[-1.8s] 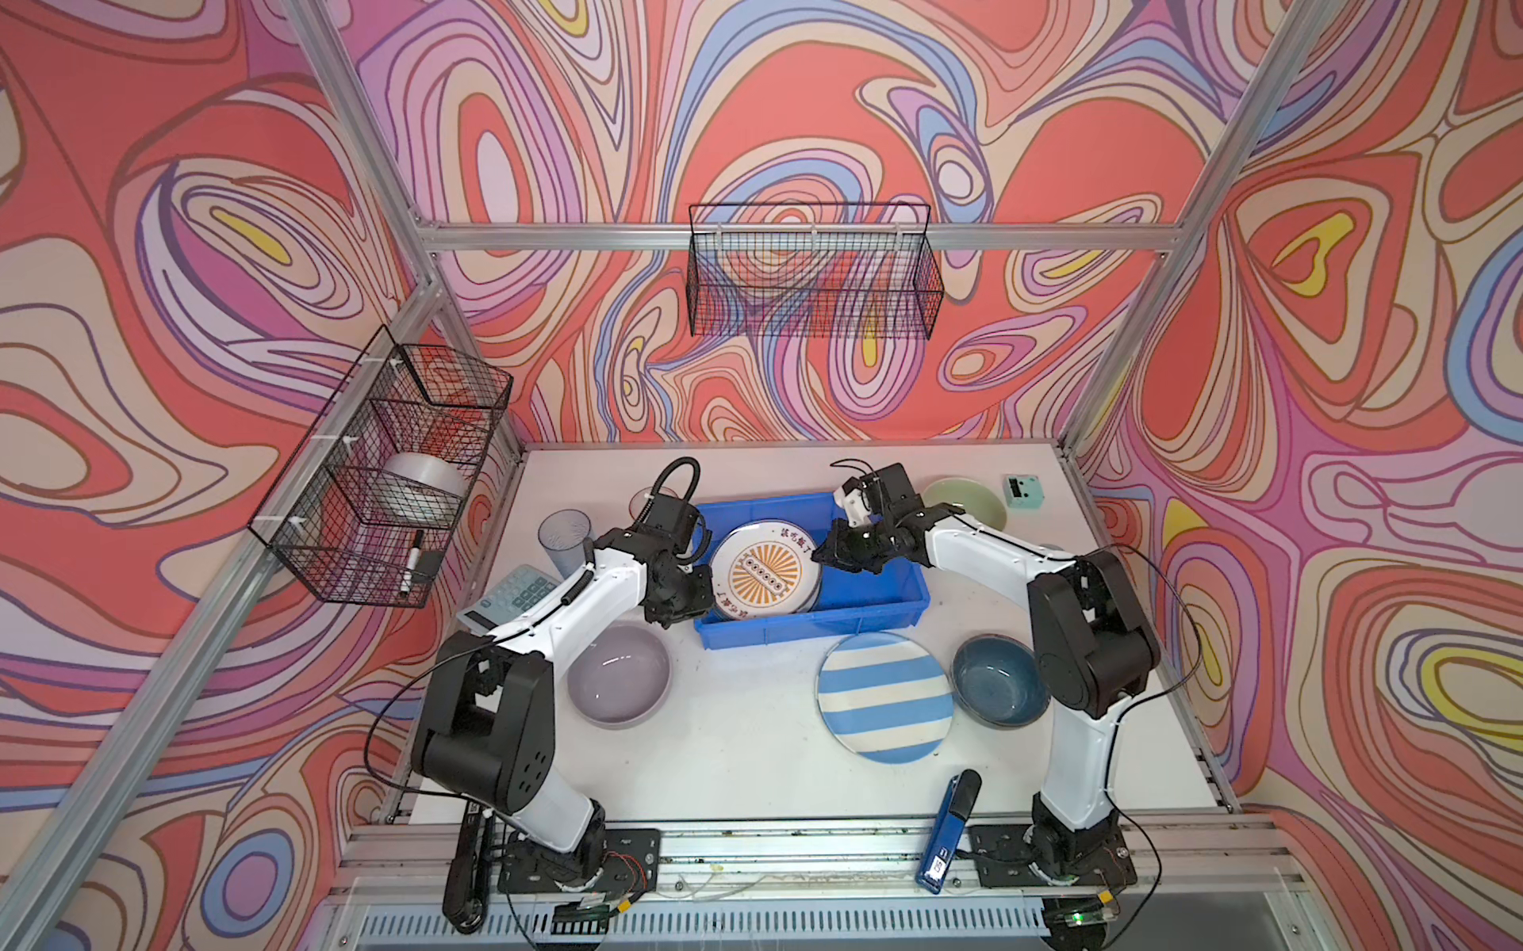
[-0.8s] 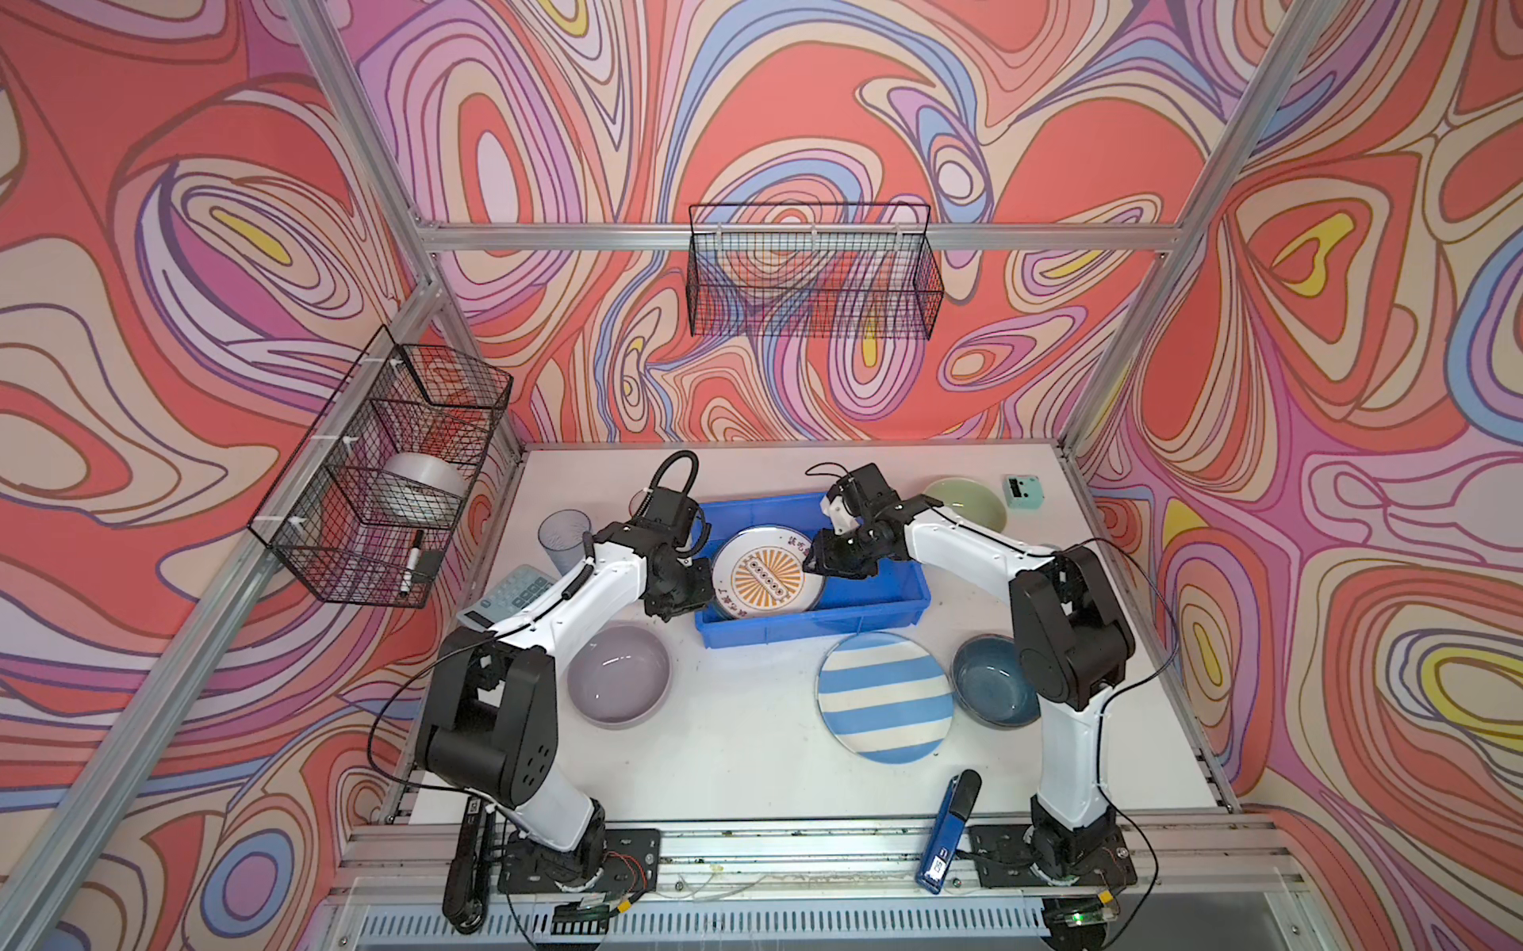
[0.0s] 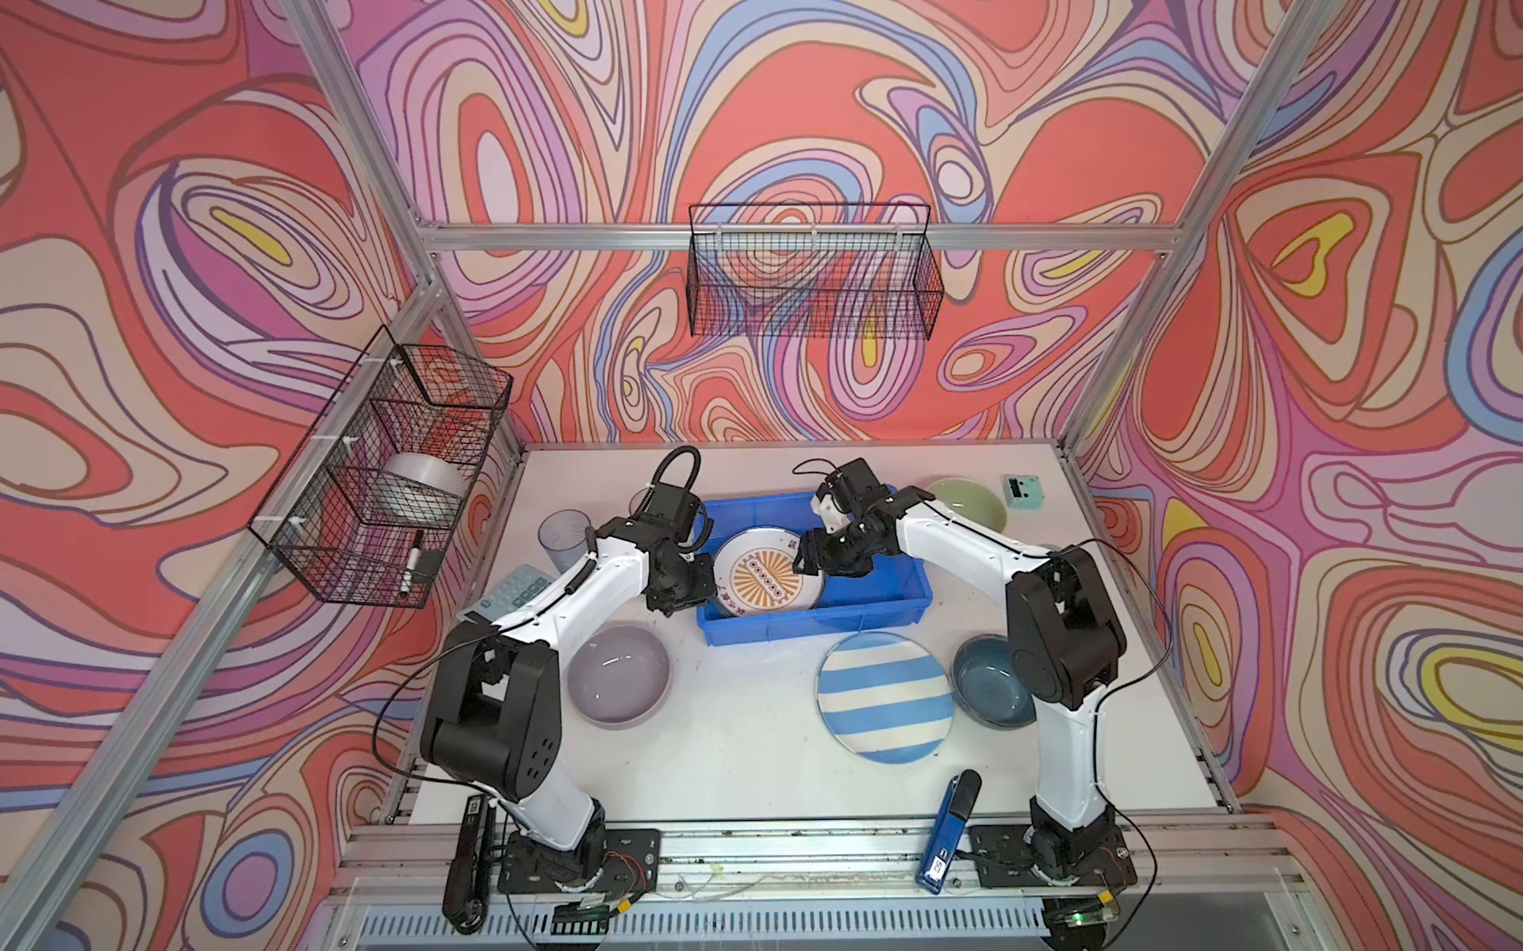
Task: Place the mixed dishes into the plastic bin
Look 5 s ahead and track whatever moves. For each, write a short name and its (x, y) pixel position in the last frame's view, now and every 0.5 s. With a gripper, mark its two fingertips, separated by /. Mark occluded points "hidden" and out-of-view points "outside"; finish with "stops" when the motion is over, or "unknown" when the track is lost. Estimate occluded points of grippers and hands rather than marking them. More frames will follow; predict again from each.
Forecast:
blue and white striped plate: (885, 697) (885, 697) (885, 697) (882, 697) (866, 703) stops
robot's left gripper: (698, 599)/(710, 597) (686, 592)/(713, 588) (730, 681)/(759, 683) (733, 705)/(761, 703) (711, 713)/(738, 710) (712, 722)/(741, 718) (758, 720)/(779, 719) (781, 713)/(794, 713) stops
robot's right gripper: (795, 569)/(824, 571) (841, 559)/(873, 559) (873, 647)/(900, 647) (855, 701)/(869, 701) (797, 712)/(810, 710) (791, 708)/(817, 705) (880, 695)/(917, 696) (896, 709)/(928, 710) (901, 710)/(922, 711) (908, 710)/(925, 710) (907, 699)/(923, 699)

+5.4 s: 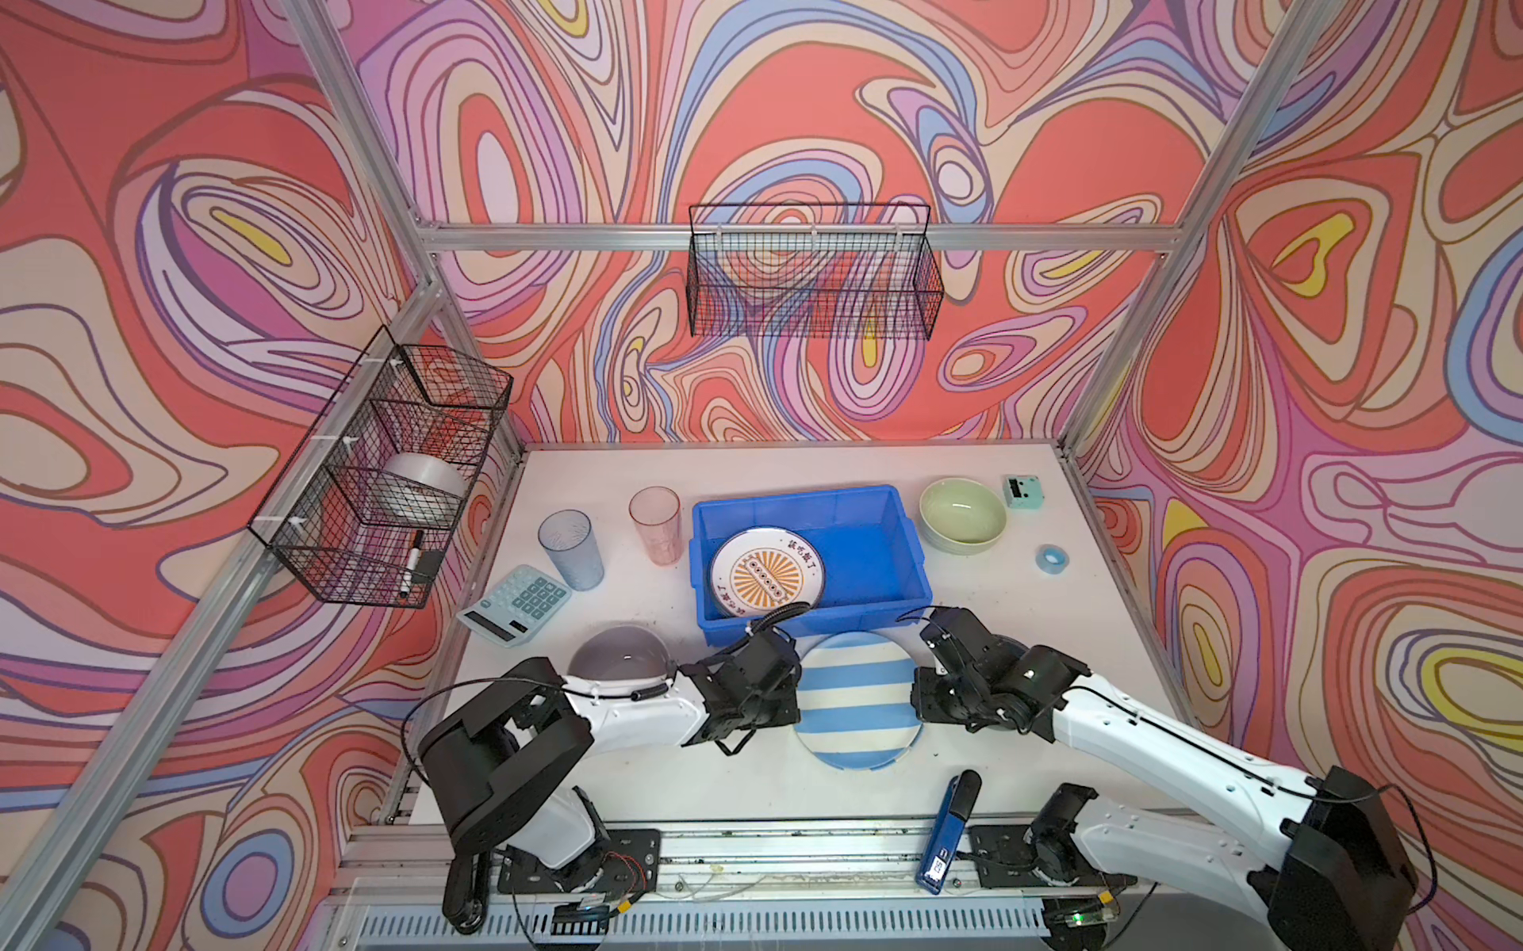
blue and white striped plate: (859, 699) (857, 688) (854, 689) (845, 663) (804, 568) (766, 549) (763, 551) (763, 556) (768, 560) stops
robot's left gripper: (791, 706)/(795, 706) (788, 707)/(792, 707) (802, 714)/(807, 714) (744, 719)/(772, 717) (670, 672)/(703, 665) (662, 656)/(694, 649) (680, 630)/(701, 624) (697, 613)/(715, 609) stops
robot's right gripper: (909, 700)/(922, 700) (902, 678)/(912, 679) (871, 676)/(875, 676) (863, 650)/(867, 651) (822, 557)/(826, 557) (784, 538)/(788, 539) (780, 542)/(784, 543) (781, 555)/(792, 558) (785, 558)/(804, 562) (786, 570)/(819, 573) (786, 571)/(830, 574)

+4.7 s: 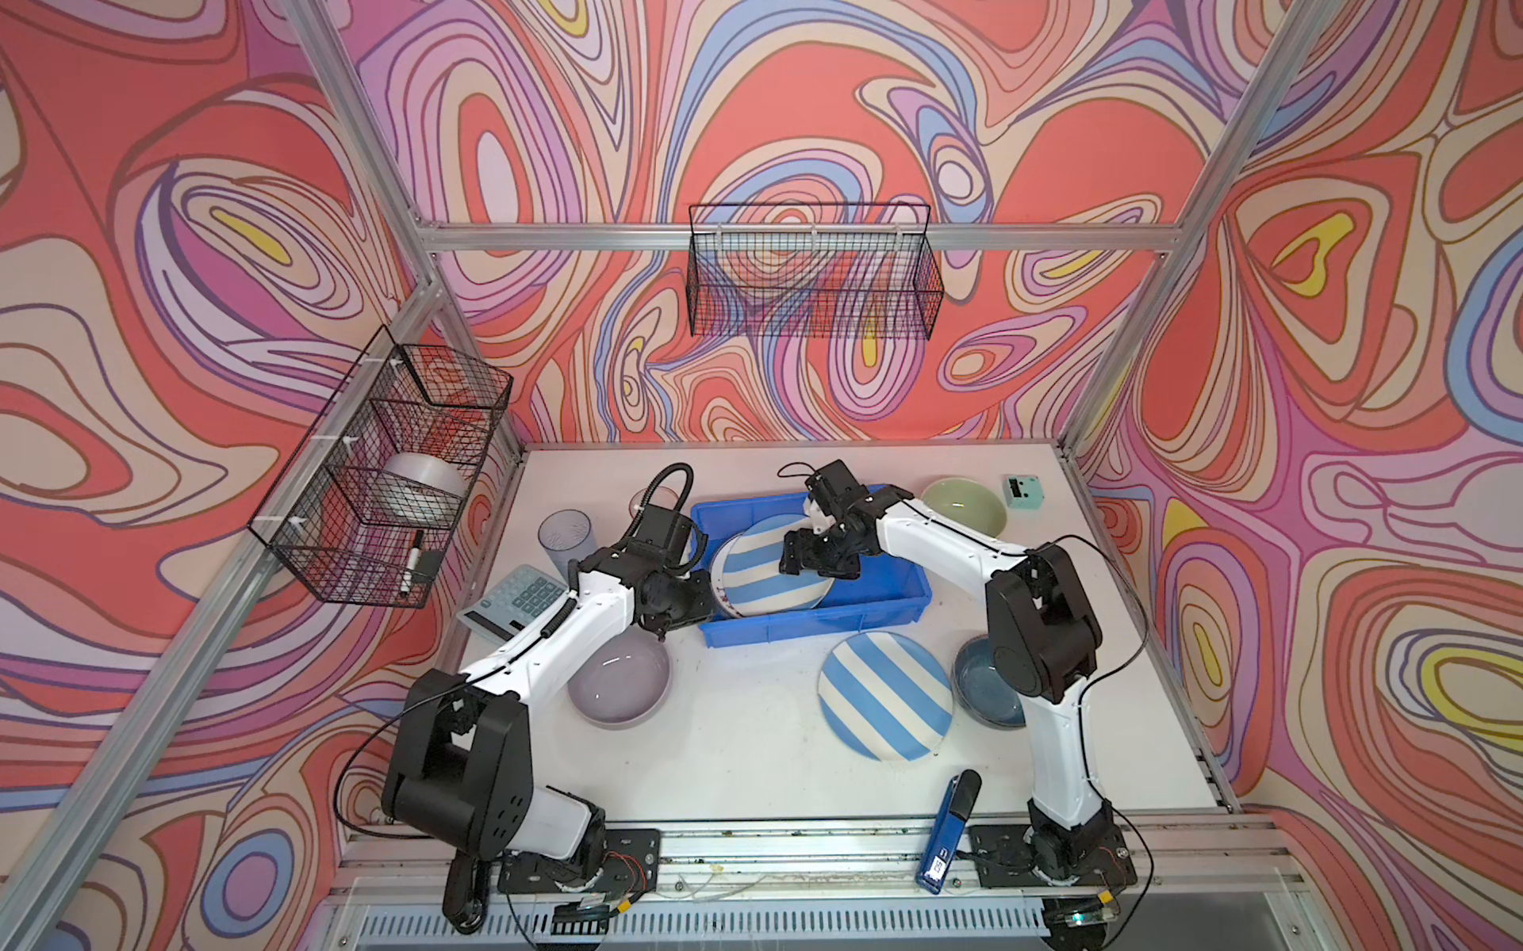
robot's left gripper: (697, 613)/(713, 608) (697, 610)/(712, 606) (696, 608)/(712, 603) (697, 609)/(712, 605) (696, 609)/(712, 605) (697, 608)/(712, 604) (696, 608)/(712, 604) (696, 608)/(712, 604) (696, 606)/(712, 602) (701, 624)/(726, 621) (739, 693)/(760, 693)
robot's right gripper: (783, 569)/(822, 573) (791, 571)/(835, 573) (786, 574)/(829, 575) (779, 580)/(823, 580) (782, 574)/(831, 571) (766, 568)/(812, 567) (785, 569)/(833, 564) (773, 572)/(820, 570) (779, 568)/(823, 567) (861, 598)/(892, 597) (857, 704)/(869, 704)

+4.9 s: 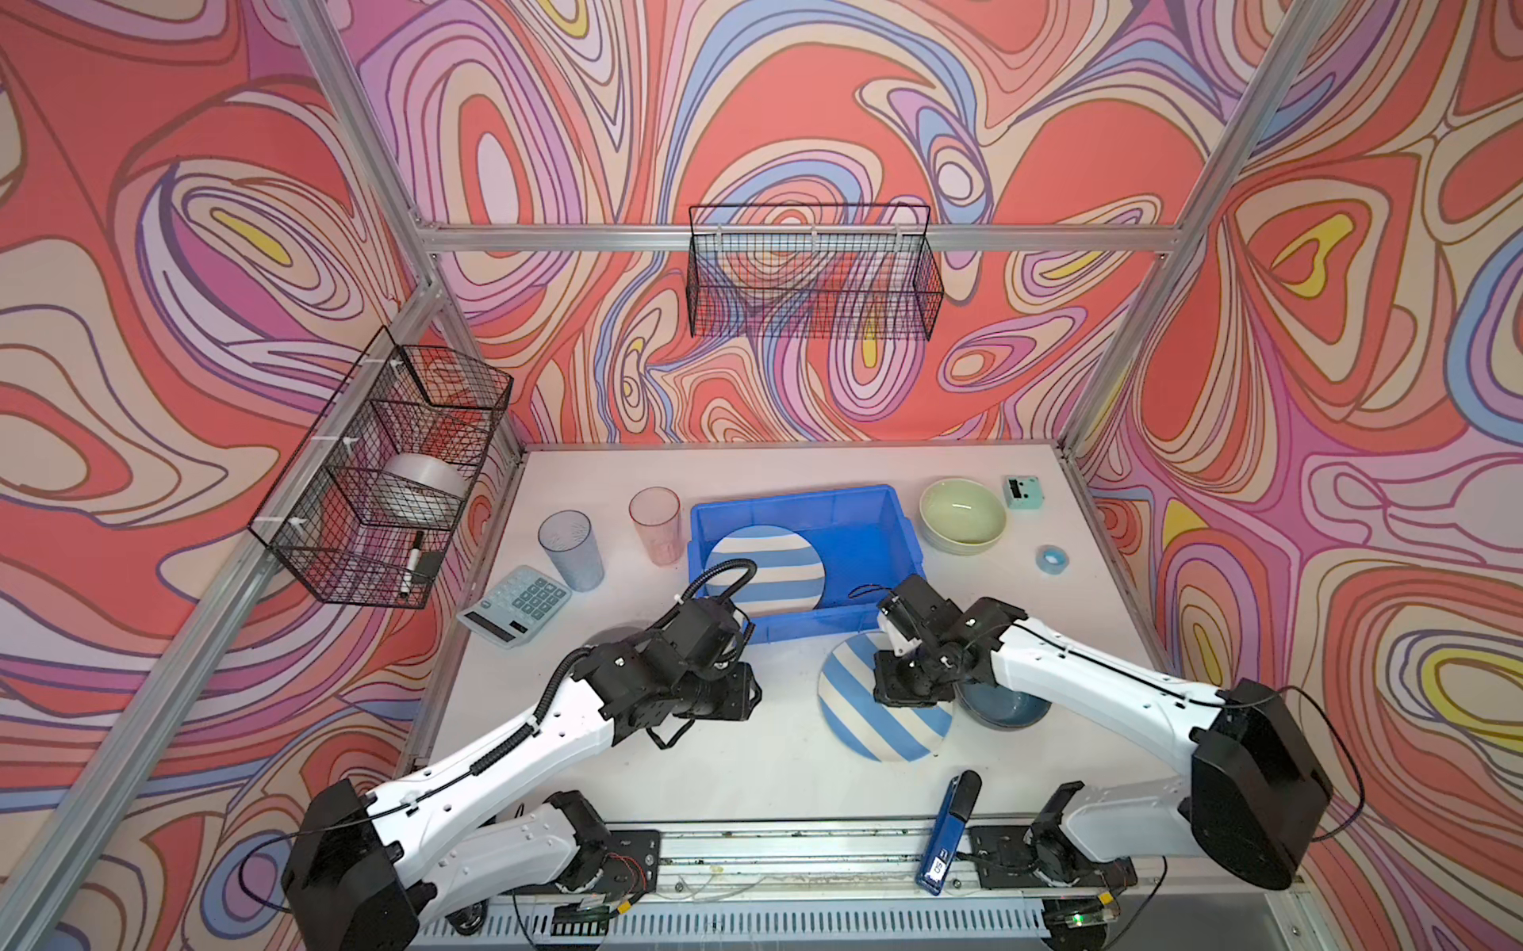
blue and white striped plate: (885, 697) (885, 697) (857, 716) (847, 725) (849, 725) (849, 725) (846, 723) (840, 725) (840, 723) (850, 718) (852, 716)
robot's left gripper: (739, 693)/(760, 694) (728, 692)/(748, 691) (723, 699)/(743, 697) (732, 726)/(753, 724) (764, 730)/(776, 730) (780, 723)/(785, 723) (766, 726)/(777, 725) (763, 721)/(773, 720) (774, 720)/(779, 720) stops
robot's right gripper: (875, 697)/(889, 697) (834, 716)/(840, 716) (789, 725)/(794, 725) (799, 716)/(823, 714) (884, 712)/(926, 718) (887, 724)/(925, 731) (883, 722)/(914, 728) (877, 720)/(907, 726) (879, 722)/(906, 727) (889, 720)/(916, 724) (891, 707)/(922, 711)

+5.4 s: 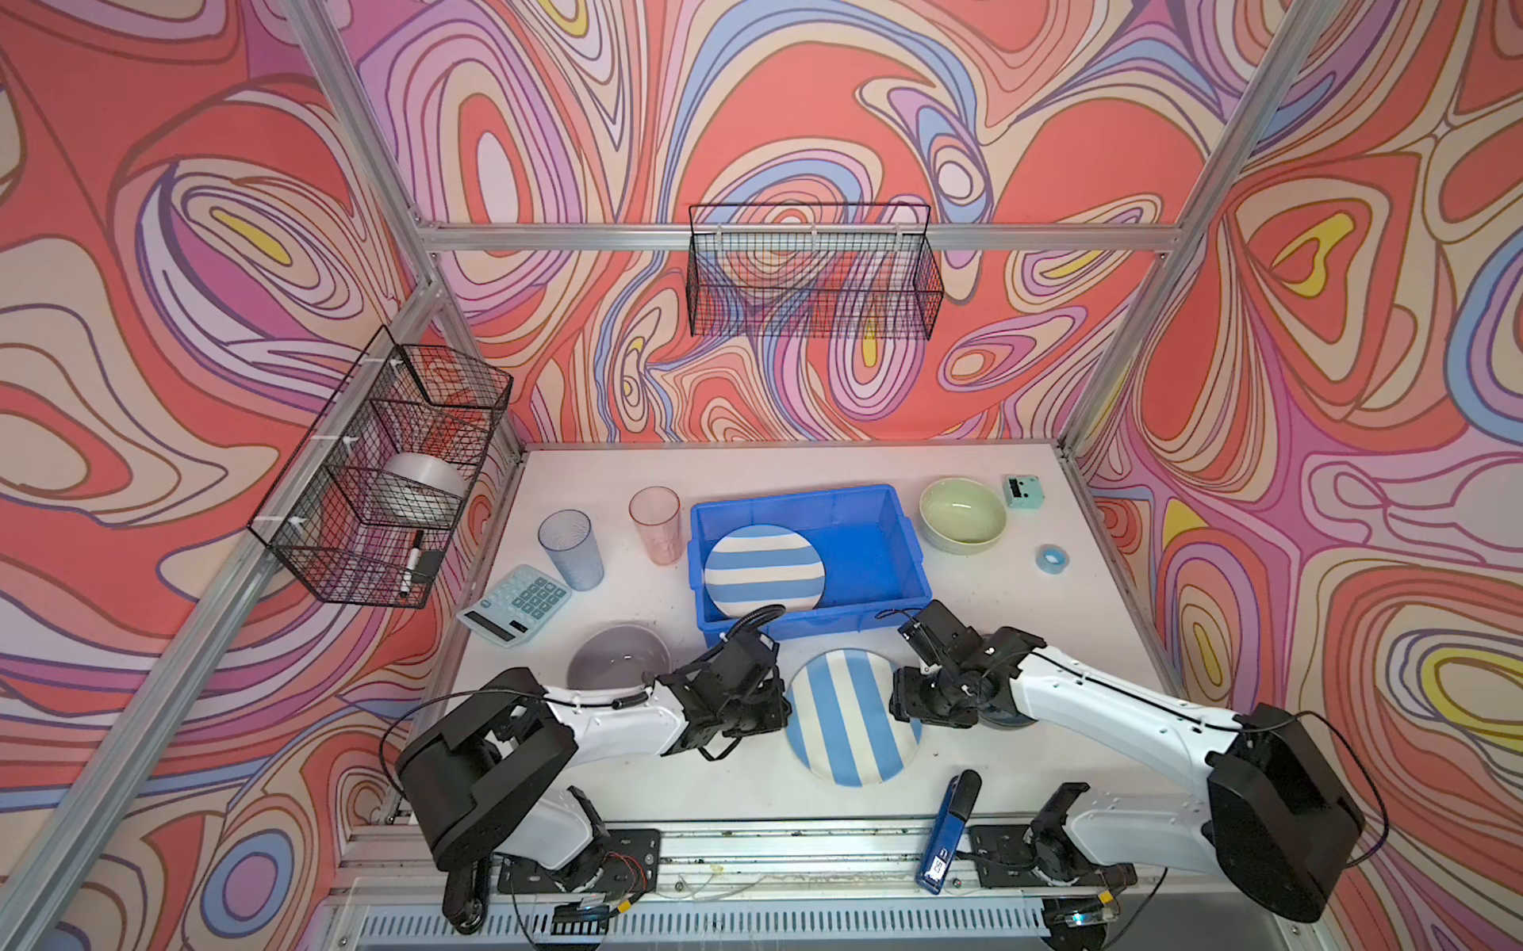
blue and white striped plate: (852, 716) (852, 716) (846, 708) (840, 700) (832, 681) (817, 615) (802, 549) (783, 556) (768, 562) stops
robot's left gripper: (783, 714)/(787, 713) (783, 714)/(787, 714) (780, 714)/(784, 713) (773, 716)/(783, 714) (739, 717)/(762, 714) (700, 654)/(721, 648) (684, 625)/(699, 620) (696, 614)/(709, 610) stops
robot's right gripper: (892, 708)/(929, 713) (889, 717)/(912, 722) (896, 706)/(906, 708) (891, 698)/(896, 699) (885, 678)/(886, 678) (873, 590)/(874, 590) (846, 539)/(847, 539) (824, 544)/(825, 545) (818, 553)/(822, 554) (821, 577)/(833, 580) (811, 579)/(830, 584)

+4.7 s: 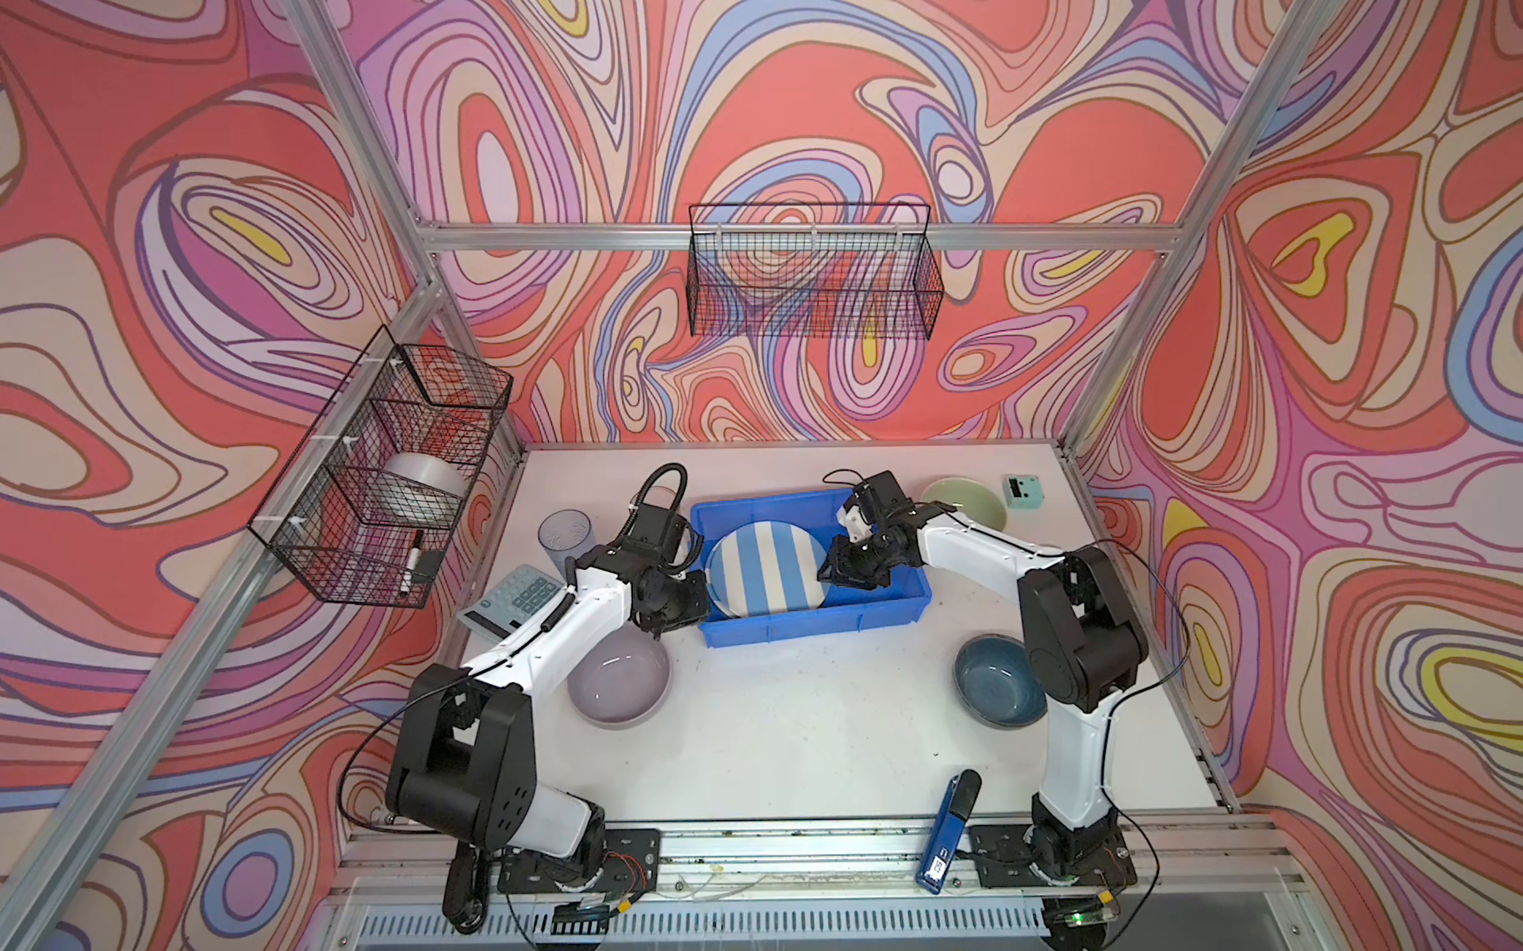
robot's left gripper: (697, 614)/(707, 612) (697, 609)/(706, 607) (697, 608)/(706, 606) (697, 608)/(706, 605) (696, 607)/(705, 605) (697, 607)/(706, 604) (697, 607)/(706, 604) (696, 607)/(706, 604) (683, 604)/(708, 597) (664, 610)/(698, 601) (648, 636)/(683, 627)
robot's right gripper: (819, 577)/(834, 581) (805, 578)/(826, 582) (795, 580)/(824, 584) (798, 556)/(834, 556) (800, 563)/(837, 561) (786, 570)/(822, 568) (783, 571)/(820, 570) (788, 567)/(826, 566) (840, 509)/(878, 513) (963, 496)/(994, 507) (988, 511)/(1012, 520)

